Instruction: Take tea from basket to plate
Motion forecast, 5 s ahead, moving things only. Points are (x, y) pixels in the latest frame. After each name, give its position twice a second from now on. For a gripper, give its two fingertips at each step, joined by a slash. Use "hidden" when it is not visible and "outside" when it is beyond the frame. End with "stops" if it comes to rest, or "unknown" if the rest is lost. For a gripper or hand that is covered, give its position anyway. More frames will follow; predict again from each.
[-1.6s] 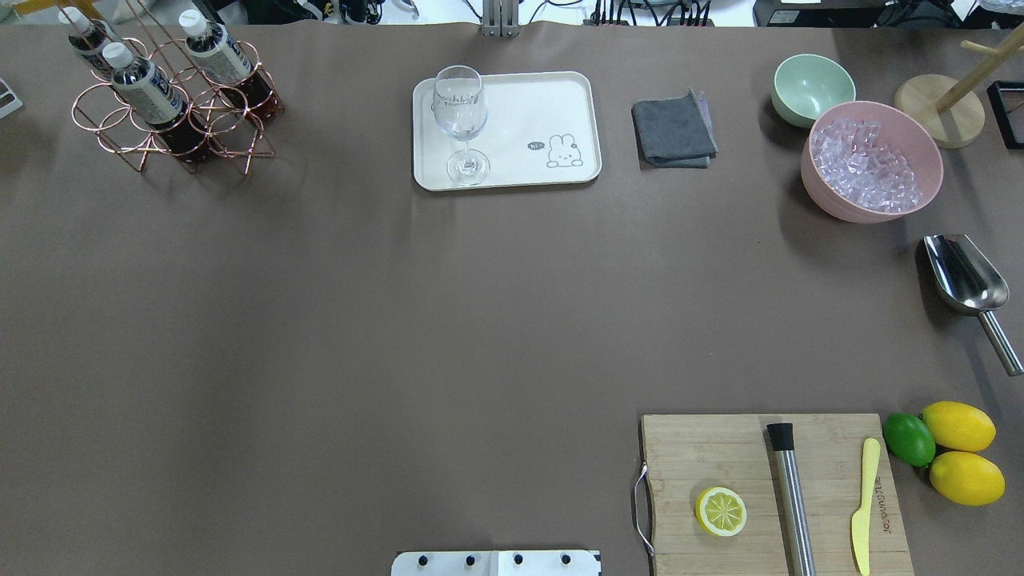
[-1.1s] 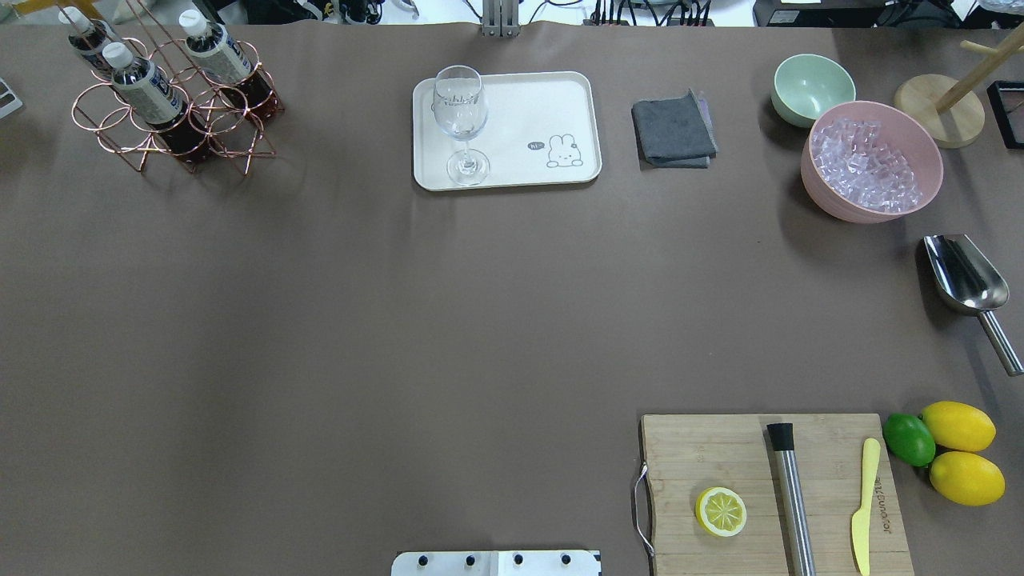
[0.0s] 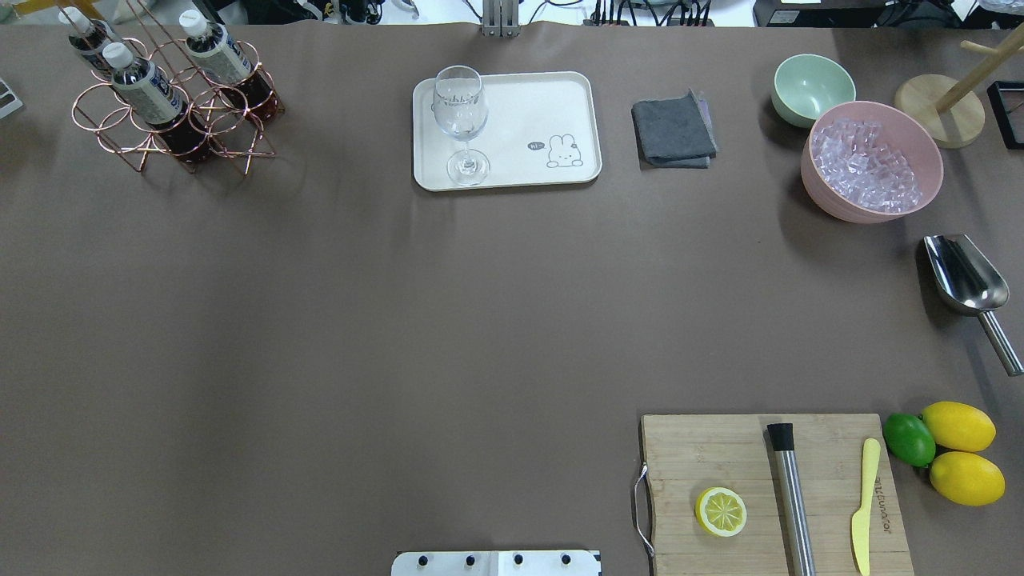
copper wire basket: (168, 99) (168, 99) (168, 99) (168, 99) (168, 99) (168, 99) (168, 99) (168, 99) (145, 95) (182, 96) (226, 99)
tea bottle with white cap: (234, 69) (234, 69) (234, 69) (234, 69) (234, 69) (234, 69) (234, 69) (234, 69) (212, 63) (246, 60) (288, 58)
tea bottle with white cap: (160, 106) (160, 106) (160, 106) (160, 106) (160, 106) (160, 106) (160, 106) (160, 106) (134, 100) (170, 103) (215, 107)
tea bottle with white cap: (106, 59) (106, 59) (106, 59) (106, 59) (106, 59) (106, 59) (106, 59) (106, 59) (81, 54) (114, 56) (154, 59)
robot's left gripper: outside outside outside outside/(98, 13) outside/(80, 30) outside/(77, 28) outside/(84, 19) outside/(89, 11) outside outside outside

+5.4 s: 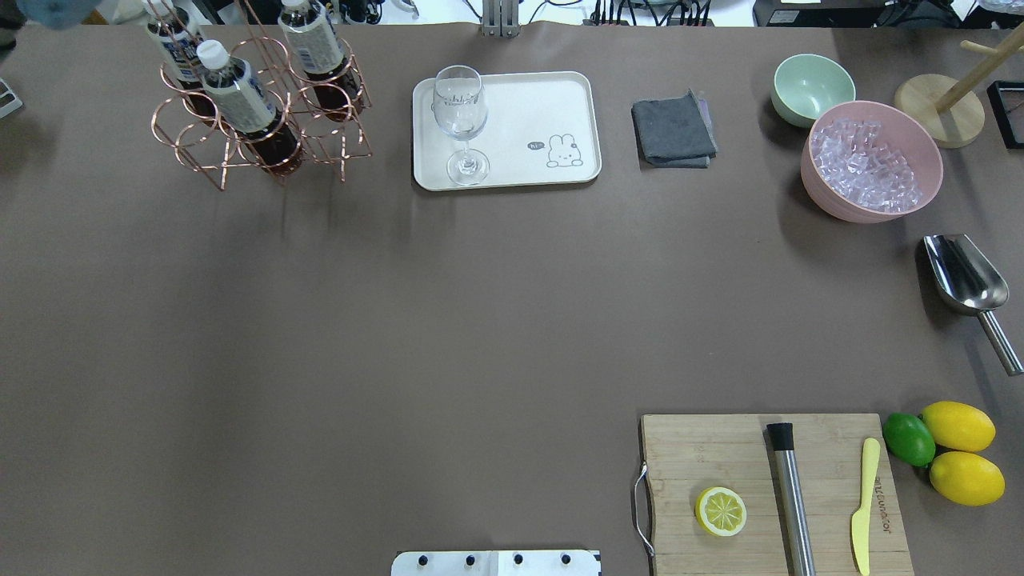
copper wire basket: (262, 101) (290, 197) (367, 222) (403, 259) (459, 270) (469, 318) (477, 311) (475, 325) stops
tea bottle with white cap: (322, 56) (362, 157) (420, 163) (460, 211) (520, 220) (534, 274) (540, 265) (537, 279) stops
tea bottle with white cap: (251, 110) (285, 214) (364, 240) (406, 287) (456, 295) (467, 346) (473, 338) (472, 351) stops
tea bottle with white cap: (187, 62) (220, 163) (286, 197) (323, 241) (376, 237) (392, 285) (400, 278) (399, 291) stops
robot's left gripper: outside (242, 68)/(243, 86) (302, 126)/(308, 144) (367, 152)/(374, 171) (423, 189)/(427, 209) (450, 223)/(454, 243) (452, 229)/(456, 249) (456, 238)/(459, 257) (463, 250)/(466, 270) stops
robot's right gripper: outside outside outside outside outside outside outside (973, 156)/outside (899, 164)/(961, 161) (832, 169)/(892, 173) (758, 167)/(819, 175)

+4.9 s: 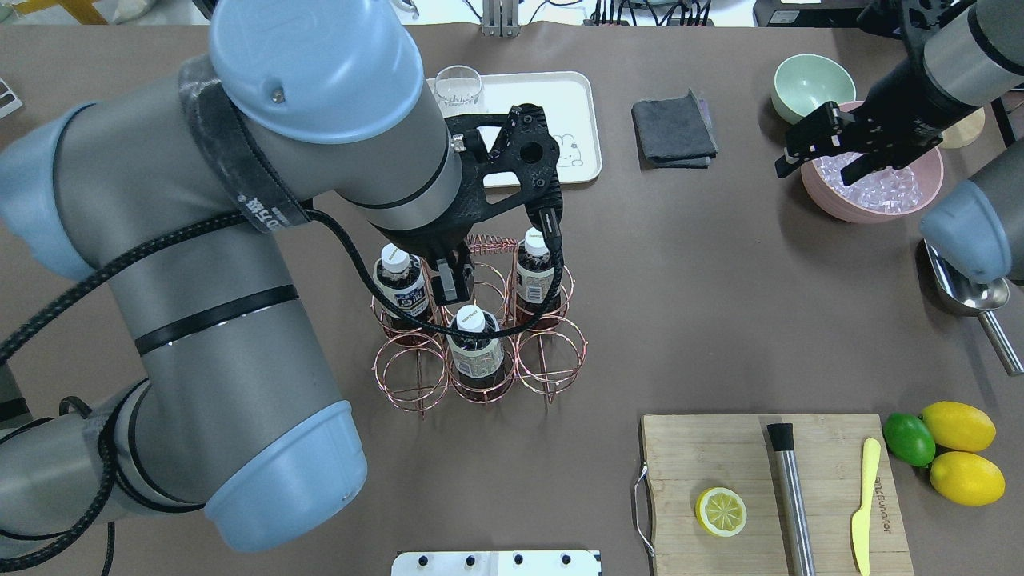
robot's right gripper: (776, 172)/(837, 179) (712, 149)/(775, 160) (643, 159)/(707, 173) (592, 171)/(658, 189) (557, 175)/(624, 200) (540, 180)/(603, 214) (537, 185)/(596, 221) (529, 188)/(585, 227) (516, 205)/(572, 244) (511, 225)/(560, 258) (519, 241)/(547, 260)

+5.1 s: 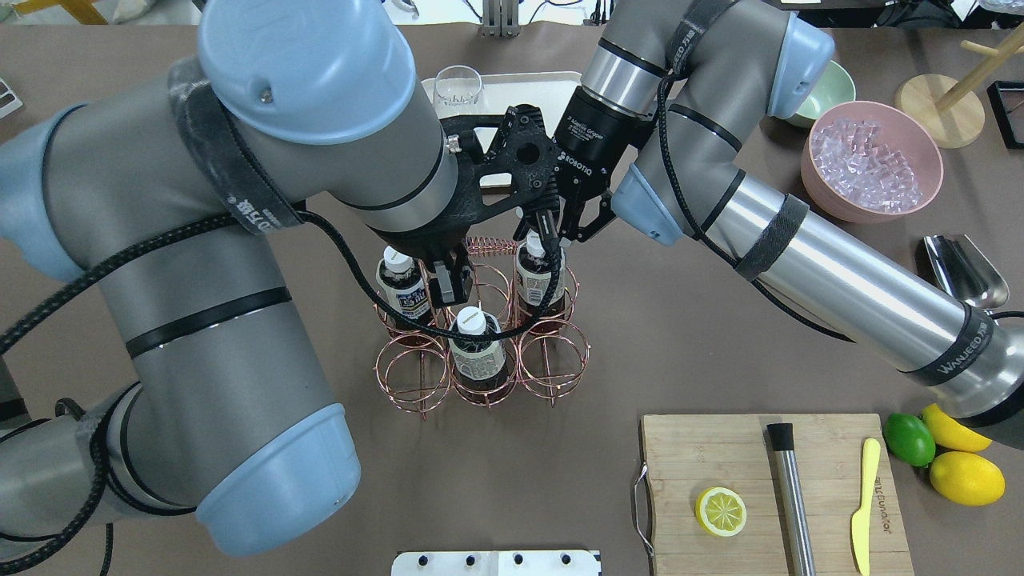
copper wire basket: (482, 330) (482, 327) (487, 325) (486, 326) (487, 326) (489, 326) (490, 326) (490, 326) (489, 324) (477, 303) (393, 235)
tea bottle with white cap: (541, 282) (542, 280) (544, 279) (545, 280) (558, 251) (574, 212) (600, 182) (628, 153) (632, 134) (630, 101) (619, 72)
tea bottle with white cap: (480, 354) (480, 352) (485, 351) (484, 353) (486, 352) (489, 351) (490, 350) (490, 350) (488, 348) (474, 328) (388, 262)
tea bottle with white cap: (405, 296) (408, 292) (412, 291) (412, 292) (412, 292) (414, 291) (414, 291) (414, 291) (413, 290) (399, 276) (312, 211)
robot's left gripper: (465, 254)/(468, 274) (465, 254)/(468, 274) (464, 254)/(467, 274) (464, 254)/(467, 274) (463, 254)/(466, 274) (463, 254)/(466, 273) (463, 254)/(466, 273) (463, 254)/(466, 273) (462, 252)/(465, 272) (432, 214)/(435, 234) (342, 169)/(345, 188)
robot's right gripper: (520, 241)/(547, 260) (526, 247)/(548, 262) (524, 248)/(545, 263) (520, 250)/(542, 267) (532, 218)/(555, 236) (553, 162)/(575, 183) (589, 126)/(612, 148) (620, 106)/(640, 127) (626, 88)/(645, 107) (625, 55)/(644, 74) (622, 34)/(642, 54)

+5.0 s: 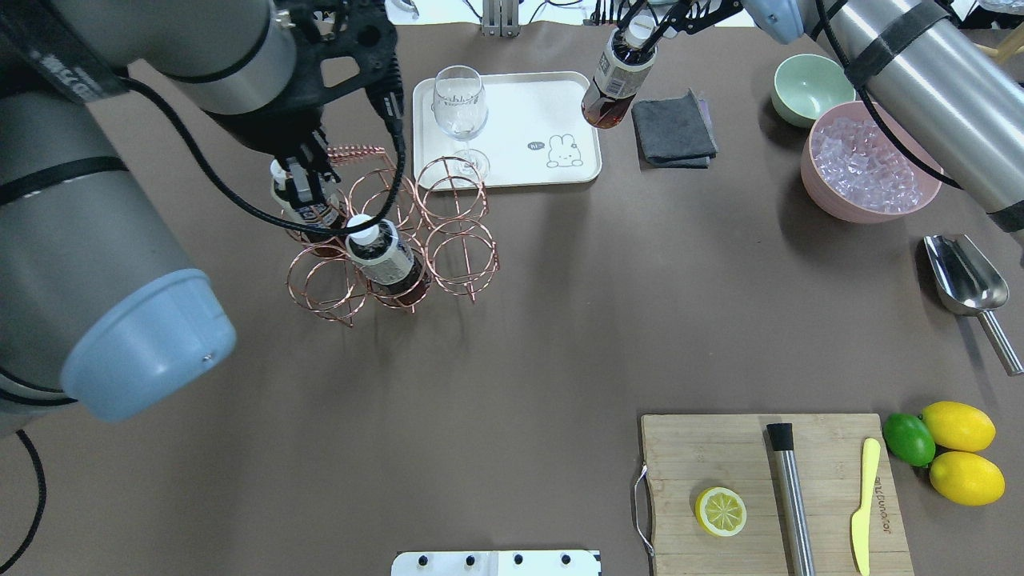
copper wire basket: (392, 234) (274, 220) (157, 207) (84, 173) (53, 141) (54, 153) (54, 145) (57, 153) (61, 146) (62, 154) (62, 162)
tea bottle with white cap: (619, 72) (604, 59) (589, 46) (581, 36) (579, 29) (579, 24) (579, 21) (577, 17) (573, 14) (570, 9) (566, 3)
tea bottle with white cap: (387, 261) (255, 241) (122, 221) (42, 187) (11, 158) (14, 165) (15, 156) (19, 165) (28, 159) (29, 165) (30, 171)
tea bottle with white cap: (310, 210) (186, 189) (61, 169) (4, 137) (0, 106) hidden (2, 106) hidden (3, 114) hidden hidden
robot's left gripper: (340, 168)/(344, 188) (153, 143)/(156, 162) outside outside outside outside outside outside outside outside outside
robot's right gripper: (622, 34)/(642, 53) (615, 23)/(637, 41) (607, 15)/(628, 31) (606, 9)/(627, 24) (609, 0)/(630, 13) outside/(629, 6) outside outside outside outside outside

